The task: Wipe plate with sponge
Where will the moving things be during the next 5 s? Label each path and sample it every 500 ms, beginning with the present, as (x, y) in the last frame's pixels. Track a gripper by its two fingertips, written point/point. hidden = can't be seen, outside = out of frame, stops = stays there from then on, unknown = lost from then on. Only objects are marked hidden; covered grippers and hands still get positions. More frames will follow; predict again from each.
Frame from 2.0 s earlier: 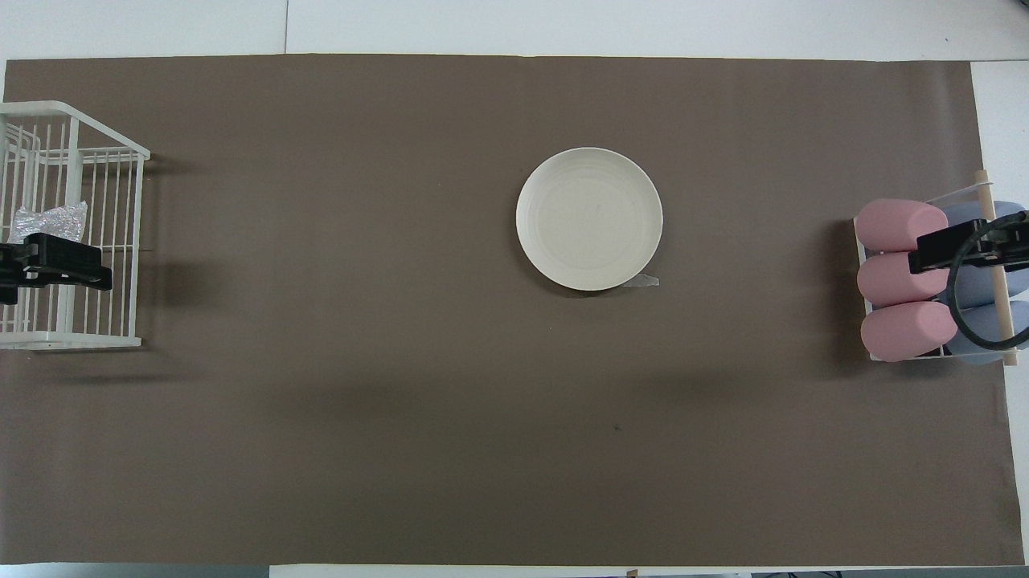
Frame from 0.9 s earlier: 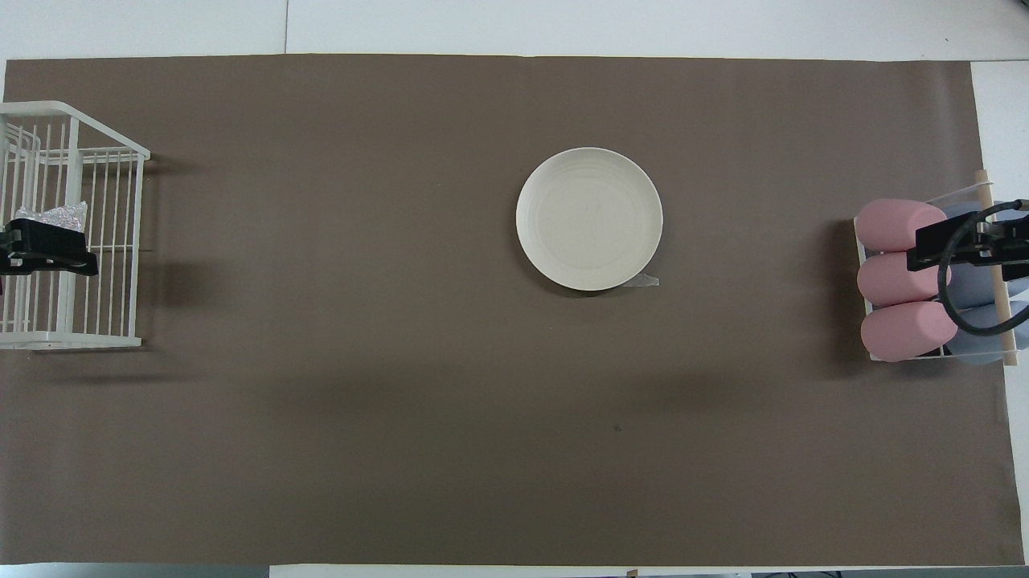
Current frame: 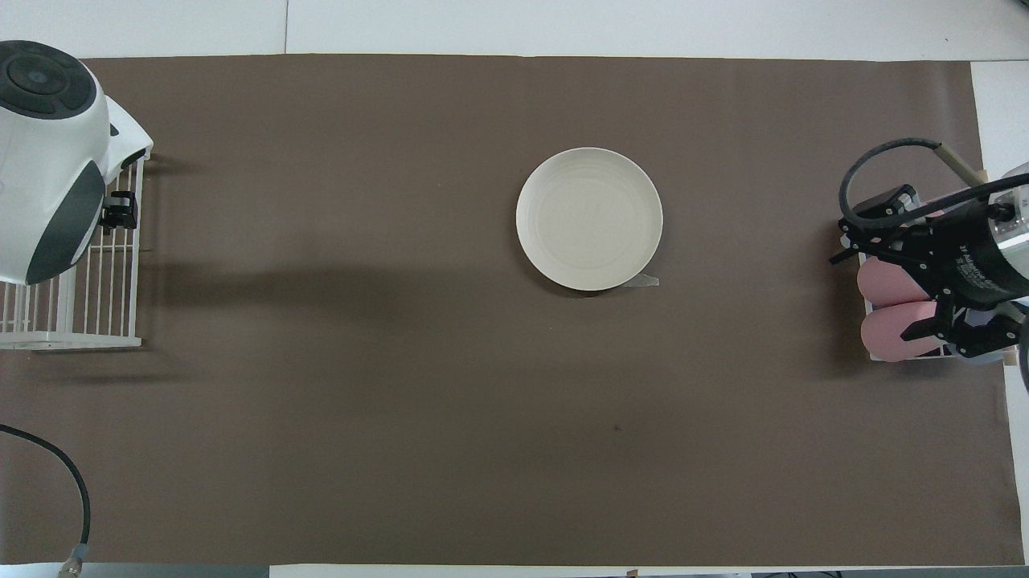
silver mesh sponge: hidden hidden hidden (19, 252) (95, 248) (197, 264) (332, 304) (401, 325) (452, 349) stops
robot's left gripper: (98, 226)/(6, 218) (102, 226)/(19, 210) (59, 224)/(50, 222) (29, 218)/(24, 218) (86, 219)/(82, 220) (149, 234)/(148, 237) (307, 282)/(307, 285) (369, 306)/(369, 307) (425, 330)/(425, 331) stops
robot's right gripper: (907, 326)/(839, 257) (840, 334)/(785, 257) (793, 348)/(739, 271) (743, 327)/(697, 249) (730, 321)/(684, 244) (716, 317)/(678, 237) (672, 328)/(639, 246) (615, 339)/(596, 253) (523, 367)/(512, 281) (495, 386)/(489, 302) (479, 393)/(471, 310)

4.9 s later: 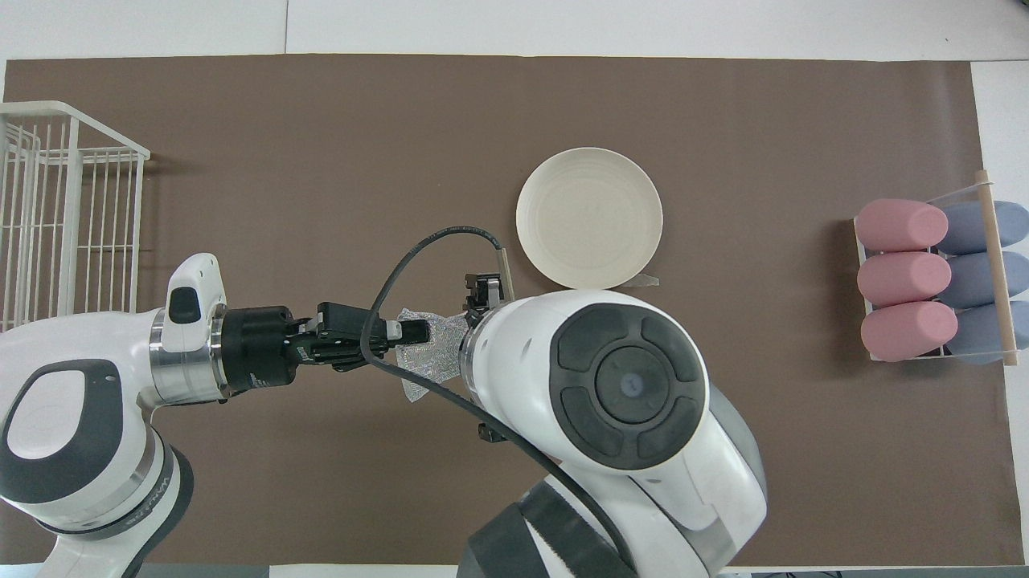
silver mesh sponge: (450, 350) (449, 349) (447, 348) (445, 347) (449, 346) (485, 333) (545, 299) (571, 275) (580, 259) (593, 240) (572, 240)
robot's left gripper: (422, 328)/(422, 329) (419, 327)/(419, 328) (417, 326)/(417, 328) (414, 329)/(412, 346) (360, 319)/(348, 347) (253, 319)/(232, 347) (211, 341)/(165, 359) (106, 349)/(29, 360) (68, 336)/outside (44, 307)/outside (57, 279)/outside
robot's right gripper: (482, 392)/(474, 309) (474, 377)/(469, 320) (464, 345)/(464, 340) (463, 345)/(463, 340) (465, 344)/(465, 339) (508, 329)/(507, 324) (576, 284)/(575, 280) (586, 258)/(585, 254) (595, 246)/(594, 243) (623, 219)/(622, 216) (583, 232)/(581, 229)

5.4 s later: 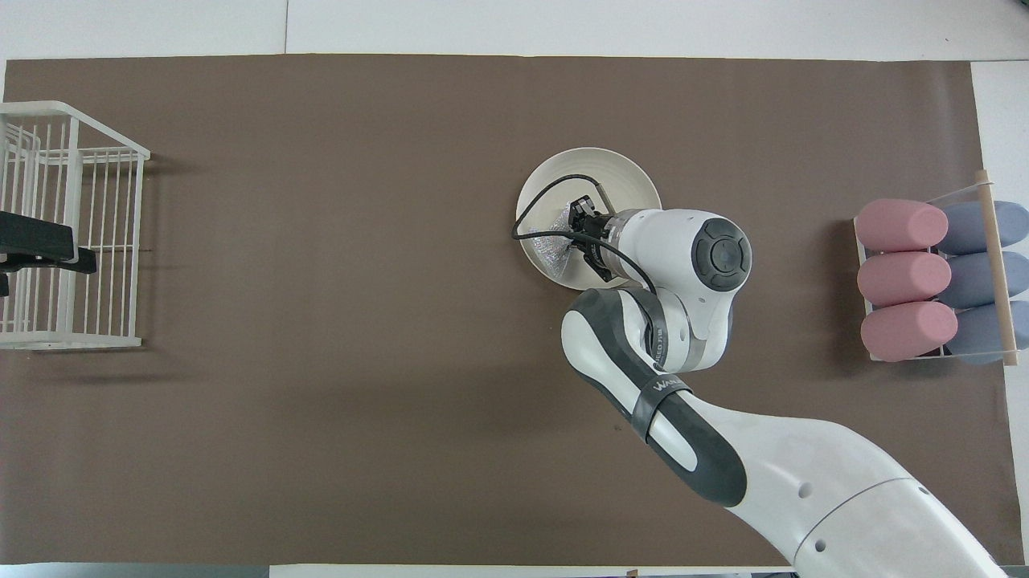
silver mesh sponge: (555, 250) (589, 237) (547, 255) (547, 250) (550, 253) (532, 268) (499, 288) (494, 286) (494, 285) (481, 277) (412, 267)
robot's left gripper: (86, 262)/(4, 285) (175, 227)/(124, 271) (230, 231)/(194, 279) (229, 231)/(193, 280) (247, 230)/(218, 282) (372, 229)/(342, 275) (469, 264)/(436, 302) (478, 270)/(450, 301) (491, 291)/(489, 293) (488, 290)/(486, 292) (400, 272)/(398, 275)
robot's right gripper: (572, 236)/(571, 233) (604, 221)/(602, 219) (562, 241)/(561, 238) (563, 237)/(562, 234) (582, 237)/(580, 233) (557, 256)/(556, 252) (525, 276)/(524, 272) (523, 273)/(521, 269) (525, 272)/(523, 267) (566, 257)/(557, 218) (593, 263)/(578, 182)

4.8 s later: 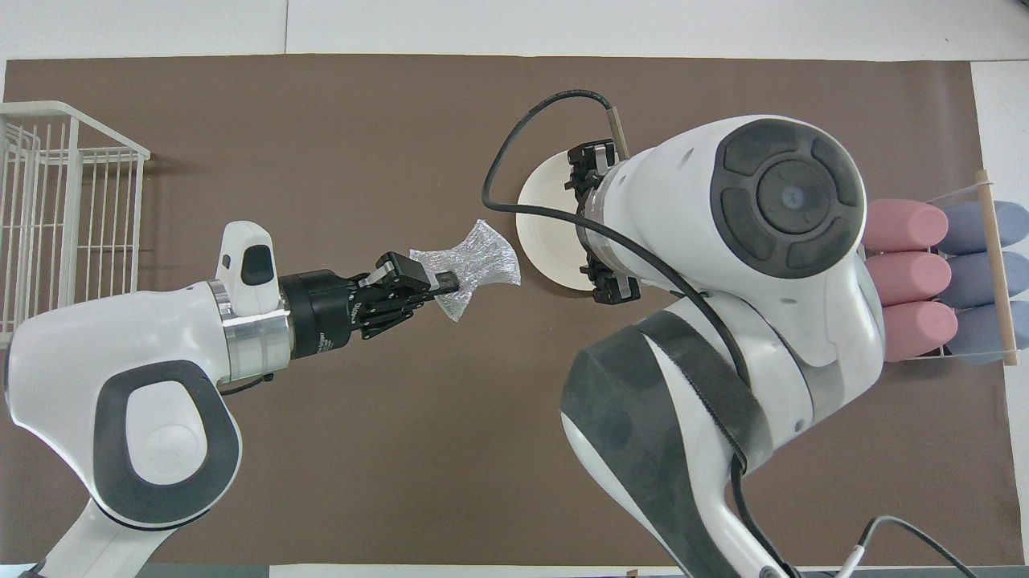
silver mesh sponge: (466, 268) (338, 266) (234, 277) (127, 281) hidden hidden hidden hidden hidden hidden (35, 254)
robot's left gripper: (448, 277)/(447, 280) (311, 275)/(310, 278) (222, 290)/(219, 292) (99, 284)/(95, 285) outside outside (23, 265)/(18, 265) (48, 260)/(18, 260) (98, 256)/(9, 263) (108, 230)/(17, 248) (54, 253)/outside
robot's right gripper: (588, 263)/(574, 187) (659, 240)/(633, 160) (819, 213)/(757, 159) (894, 197)/(814, 179) (927, 205)/(843, 209) (929, 241)/(845, 248) (943, 252)/(858, 256) (943, 262)/(858, 267) (943, 261)/(857, 267) (944, 265)/(859, 271) (950, 267)/(864, 272)

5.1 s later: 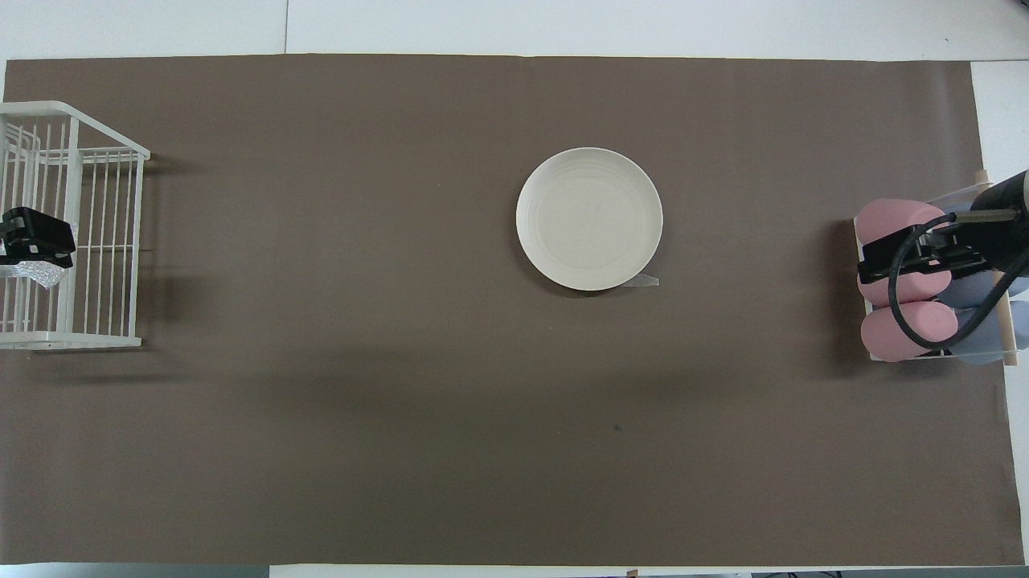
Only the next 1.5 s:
robot's left gripper: (56, 257)/outside (67, 305)/outside (84, 267)/outside (90, 278)/outside

